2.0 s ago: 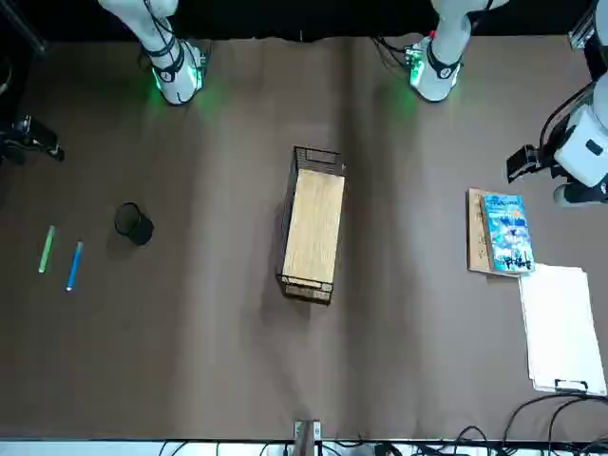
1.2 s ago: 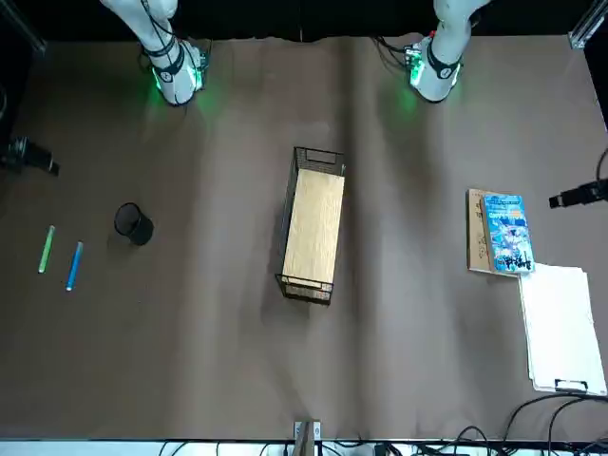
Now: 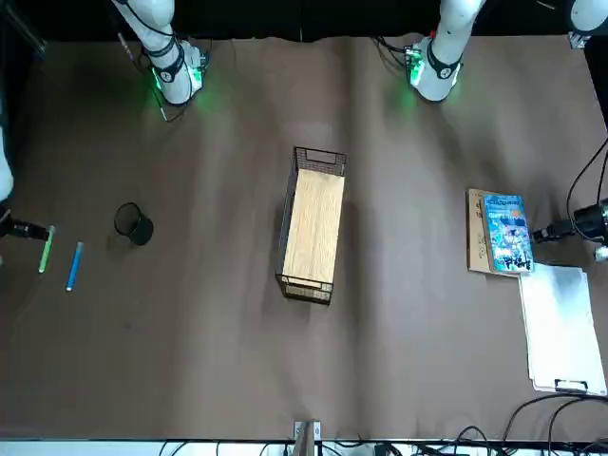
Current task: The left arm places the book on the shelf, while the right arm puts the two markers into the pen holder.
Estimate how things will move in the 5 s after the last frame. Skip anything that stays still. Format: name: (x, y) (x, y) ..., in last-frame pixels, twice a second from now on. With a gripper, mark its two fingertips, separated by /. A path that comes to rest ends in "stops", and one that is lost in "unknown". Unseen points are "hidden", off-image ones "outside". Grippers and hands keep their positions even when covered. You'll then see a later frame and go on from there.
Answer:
blue illustrated book: (507, 234) (507, 234) (507, 234) (506, 236) (510, 239) (488, 230) (434, 219) (379, 225) (341, 232) (329, 237) (328, 237)
blue marker: (74, 266) (74, 266) (74, 266) (74, 266) (78, 267) (91, 260) (102, 241) (100, 223) (116, 229) (127, 228) (132, 226)
left gripper: (49, 233)/(46, 238) (73, 257)/(69, 263) (80, 264)/(77, 270) (81, 265)/(78, 272) (81, 267)/(79, 272) (95, 261)/(93, 265) (106, 242)/(104, 247) (102, 221)/(97, 229) (116, 225)/(109, 235) (115, 221)/(114, 237) (91, 217)/(93, 238)
right gripper: (533, 239)/(532, 234) (529, 245)/(528, 239) (523, 247)/(522, 242) (525, 248)/(524, 244) (532, 247)/(531, 243) (511, 241)/(510, 236) (456, 240)/(456, 235) (400, 246)/(400, 241) (361, 250)/(361, 246) (348, 252)/(348, 248) (346, 252)/(346, 248)

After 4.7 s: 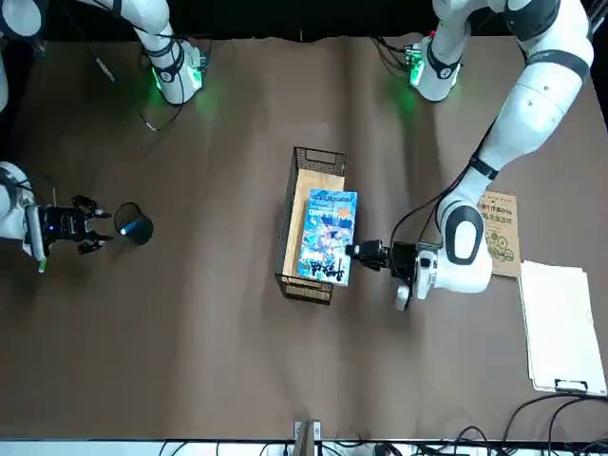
green marker: (47, 249) (47, 249) (47, 249) (47, 249) (47, 249) (47, 249) (47, 248) (54, 241) (71, 227) (95, 215) (115, 221)
left gripper: (111, 216)/(113, 237) (73, 218)/(75, 239) (42, 221)/(38, 236) (30, 231)/(26, 239) (34, 246)/(32, 249) (47, 256)/(45, 259) (49, 257)/(47, 261) (57, 250)/(55, 253) (74, 235)/(72, 238) (92, 217)/(86, 226) (108, 218)/(105, 229)
right gripper: (346, 252)/(346, 248) (347, 252)/(347, 248) (342, 250)/(342, 245) (344, 250)/(344, 244) (352, 255)/(352, 248) (382, 262)/(382, 255) (425, 254)/(426, 248) (466, 228)/(467, 222) (508, 186)/(510, 180) (502, 187)/(505, 181) (499, 187)/(502, 180)

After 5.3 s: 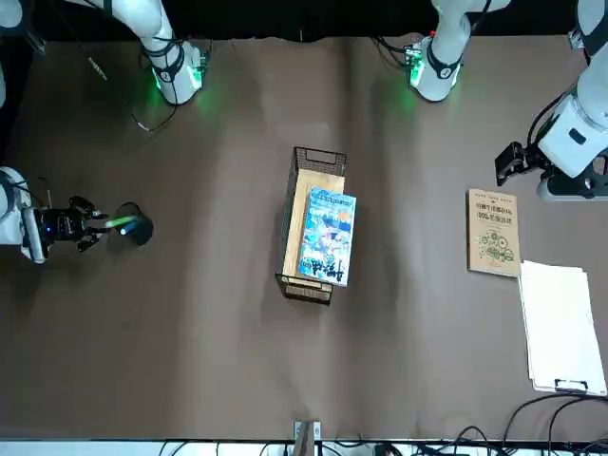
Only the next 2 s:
left gripper: (108, 216)/(110, 230) (90, 209)/(94, 228) (77, 204)/(79, 219) (83, 197)/(83, 203) (86, 191)/(86, 196)

